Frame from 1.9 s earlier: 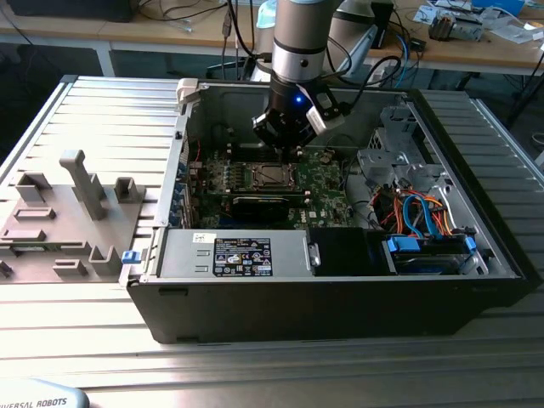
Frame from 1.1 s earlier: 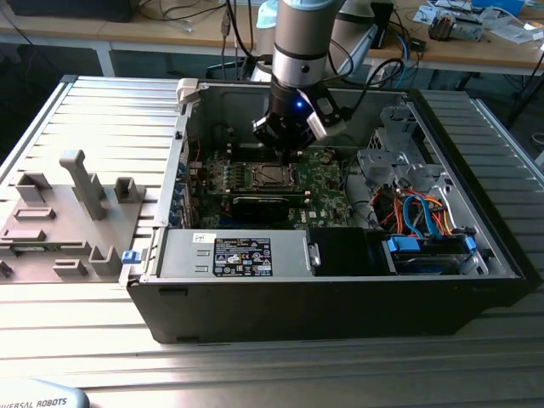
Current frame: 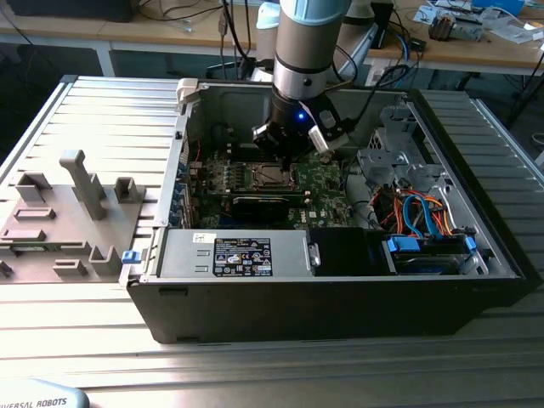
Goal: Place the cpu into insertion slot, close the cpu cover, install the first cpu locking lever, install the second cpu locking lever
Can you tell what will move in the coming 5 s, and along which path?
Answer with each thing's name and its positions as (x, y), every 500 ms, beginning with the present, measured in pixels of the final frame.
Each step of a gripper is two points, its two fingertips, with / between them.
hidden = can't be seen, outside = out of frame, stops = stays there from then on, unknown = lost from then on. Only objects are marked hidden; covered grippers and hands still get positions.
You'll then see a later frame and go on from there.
gripper: (285, 167)/(285, 167) (285, 169)/(285, 169) (285, 170)/(285, 170) (284, 172)/(284, 172) (278, 177)/(278, 177) (272, 180)/(272, 180) (264, 185)/(263, 185) (257, 186)/(256, 186) (252, 186)/(252, 186) stops

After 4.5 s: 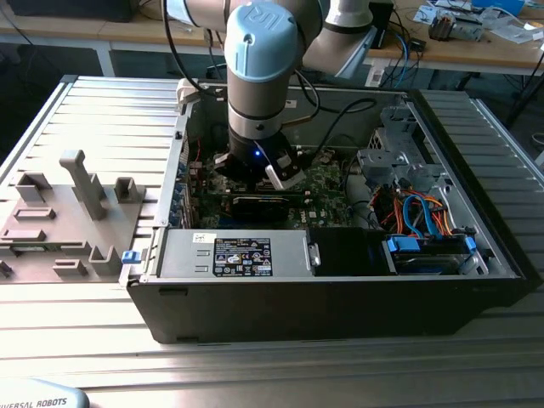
metal cpu socket cover: (250, 173) (251, 173) (252, 173) (253, 173) (254, 173) (257, 173) (261, 173) (266, 173) (270, 174) stops
gripper: (252, 187)/(251, 187) (251, 184)/(251, 184) (251, 183)/(251, 183) (251, 184)/(251, 184) (252, 179)/(252, 179) (260, 179)/(260, 179) (266, 178)/(265, 178) (269, 180)/(269, 180) (274, 181)/(274, 181) (277, 182)/(277, 182) (279, 184)/(279, 184)

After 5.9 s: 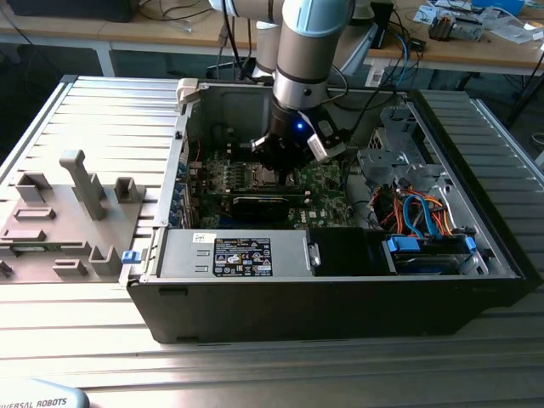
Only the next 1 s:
gripper: (280, 181)/(280, 181) (281, 174)/(280, 174) (281, 169)/(281, 169)

